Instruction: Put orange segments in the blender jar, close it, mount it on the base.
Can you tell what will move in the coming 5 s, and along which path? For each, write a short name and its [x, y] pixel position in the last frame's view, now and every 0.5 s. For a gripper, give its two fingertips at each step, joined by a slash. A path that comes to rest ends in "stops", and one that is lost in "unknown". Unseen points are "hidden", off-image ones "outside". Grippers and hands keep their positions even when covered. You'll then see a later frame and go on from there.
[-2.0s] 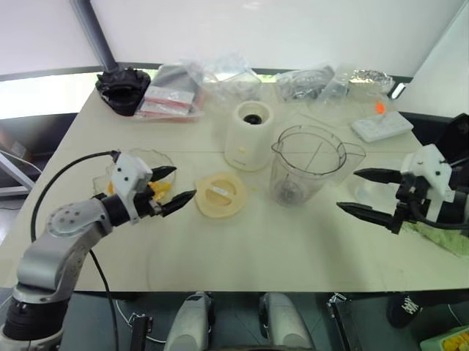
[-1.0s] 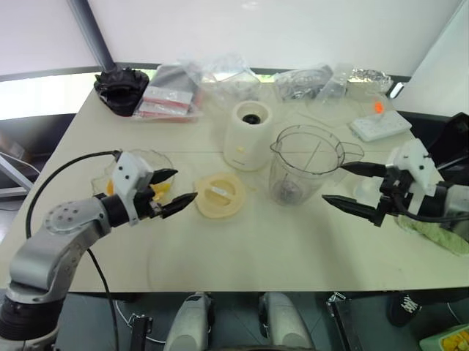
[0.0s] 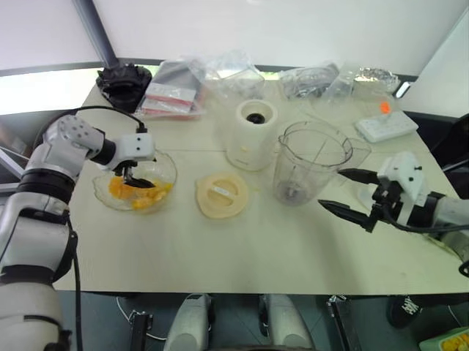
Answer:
orange segment: [152, 189] [152, 189] [152, 189] [152, 189] [152, 189] [156, 186] [159, 181] [155, 177] stops
left gripper: [155, 186]/[149, 182] [145, 189]/[139, 186] [142, 196]/[138, 190] [144, 198]/[141, 192] [147, 199]/[144, 192] [151, 189]/[152, 185] [153, 180]/[155, 176] [149, 162]/[150, 160] [153, 171]/[155, 168] [157, 179]/[159, 175] [161, 184]/[162, 179]
right gripper: [317, 200]/[336, 171] [327, 210]/[347, 181] [339, 210]/[357, 177] [324, 219]/[339, 182] [312, 224]/[325, 185] [311, 219]/[325, 181] [306, 214]/[322, 178] [303, 211]/[317, 175] stops

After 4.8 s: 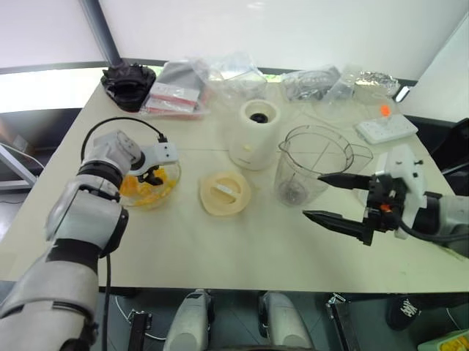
orange segment: [155, 177] [156, 177] [157, 178] [157, 158] [195, 136] [270, 136] [323, 151] [306, 185] [305, 190] [303, 189] [299, 188]
left gripper: [161, 184]/[163, 179] [159, 184]/[162, 180] [158, 184]/[160, 181] [160, 159]/[162, 156] [199, 135]/[201, 132] [276, 136]/[278, 133] [334, 145]/[335, 134] [322, 144]/[317, 115] [269, 161]/[262, 132] [235, 196]/[227, 167] [233, 214]/[223, 183]
right gripper: [302, 211]/[317, 178] [303, 212]/[318, 178] [303, 212]/[319, 178] [302, 214]/[317, 181] [304, 220]/[322, 189] [310, 229]/[336, 203] [315, 237]/[348, 215] [321, 231]/[357, 213] [352, 212]/[392, 204] [387, 202]/[427, 202] [407, 200]/[440, 201]

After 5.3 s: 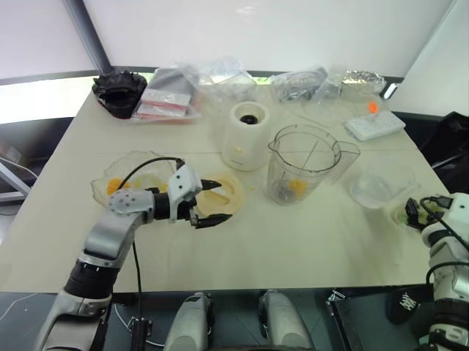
translucent plastic measuring cup: [383, 183] [383, 183] [383, 183] [385, 181] [392, 181] [394, 173] [404, 152] [410, 128] [397, 101] [378, 102] [365, 112]
left gripper: [232, 215]/[222, 184] [230, 216]/[220, 185] [228, 217]/[218, 185] [228, 218]/[218, 186] [229, 219]/[218, 186] [229, 215]/[217, 183] [234, 205]/[219, 175] [238, 196]/[221, 169] [242, 190]/[223, 164] stops
right gripper: [410, 197]/[440, 197] [410, 191]/[436, 190] [408, 187]/[430, 184] [409, 183]/[424, 181] [415, 181]/[421, 180] [419, 176]/[426, 174] [431, 157]/[438, 155] [439, 132]/[447, 130] [431, 94]/[438, 90] [413, 83]/[420, 77] [394, 86]/[400, 80]

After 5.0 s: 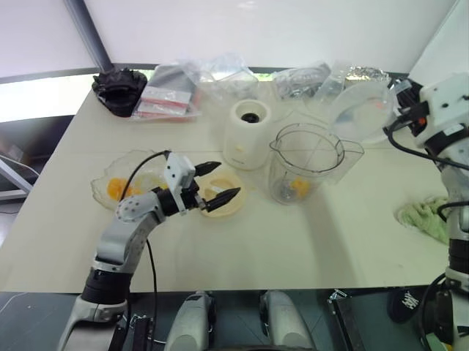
translucent plastic measuring cup: [365, 112] [366, 113] [363, 116] [371, 129] [389, 145] [400, 162] [387, 173] [386, 173] [391, 176] [398, 178] [405, 181]
clear blender jar: [308, 163] [308, 163] [308, 163] [307, 163] [306, 163] [304, 162] [301, 162] [301, 162] [303, 163] [310, 164] [318, 166]
left gripper: [241, 188]/[222, 163] [240, 189]/[221, 164] [241, 191]/[222, 165] [241, 191]/[222, 165] [241, 191]/[222, 165] [241, 192]/[222, 166] [239, 195]/[220, 168] [239, 196]/[220, 169] [239, 197]/[222, 170] [223, 190]/[216, 168] [207, 183]/[209, 166]
right gripper: [394, 86]/[400, 80] [396, 88]/[402, 83] [392, 90]/[399, 84] [400, 109]/[407, 104] [417, 138]/[424, 134] [426, 165]/[434, 162] [411, 178]/[423, 176] [408, 178]/[436, 177] [404, 189]/[434, 189] [374, 196]/[404, 189] [344, 203]/[374, 188]

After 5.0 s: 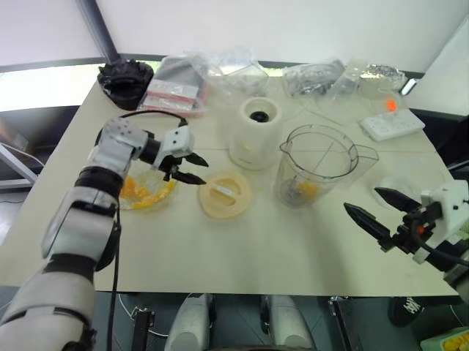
orange segment: [309, 190] [309, 190] [309, 190] [309, 190] [309, 190] [309, 190] [308, 190] [305, 188] [304, 188] [299, 188] [274, 195]
cream blender lid: [226, 195] [228, 195] [228, 195] [227, 196] [224, 197] [220, 196] [218, 187] [216, 182] [212, 175] [218, 147] [254, 109]
clear blender jar: [318, 166] [321, 166] [321, 166] [320, 166] [319, 167] [319, 167] [320, 166] [313, 164] [311, 164] [304, 164] [276, 170]
left gripper: [207, 183]/[209, 166] [216, 195]/[220, 178] [225, 201]/[229, 186] [234, 202]/[236, 190] [236, 202]/[237, 192] [233, 199]/[235, 190] [231, 190]/[233, 180] [229, 183]/[230, 173] [223, 177]/[224, 167] [229, 148]/[229, 137] [267, 112]/[267, 96]
right gripper: [344, 203]/[374, 188] [343, 225]/[375, 211] [350, 237]/[386, 225] [353, 233]/[392, 222] [357, 220]/[396, 209] [359, 204]/[397, 195] [349, 193]/[383, 187] [338, 178]/[370, 173] [337, 168]/[356, 164] [331, 163]/[342, 160] [305, 165]/[313, 162]

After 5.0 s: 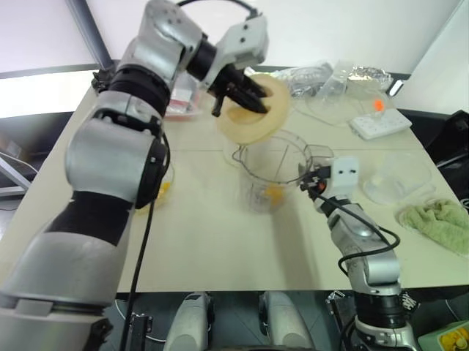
orange segment: [274, 195] [270, 199] [273, 200] [275, 203] [278, 204] [276, 206] [276, 206] stops
cream blender lid: [254, 109] [279, 126] [277, 146] [272, 173] [278, 165] [275, 169] [277, 171] stops
clear blender jar: [276, 170] [270, 179] [272, 181] [273, 182] [278, 184] [276, 184] [277, 185] stops
left gripper: [267, 112]/[267, 96] [294, 132]/[297, 116] [290, 154]/[295, 140] [283, 181]/[289, 167] [289, 173]/[296, 159] [285, 178]/[292, 164] [288, 179]/[293, 166] [291, 176]/[295, 163] [293, 174]/[295, 161] stops
right gripper: [305, 165]/[313, 162] [303, 171]/[311, 169] [306, 175]/[314, 173] [307, 176]/[315, 174] [311, 178]/[320, 176] [310, 179]/[318, 177] [311, 180]/[319, 178] stops

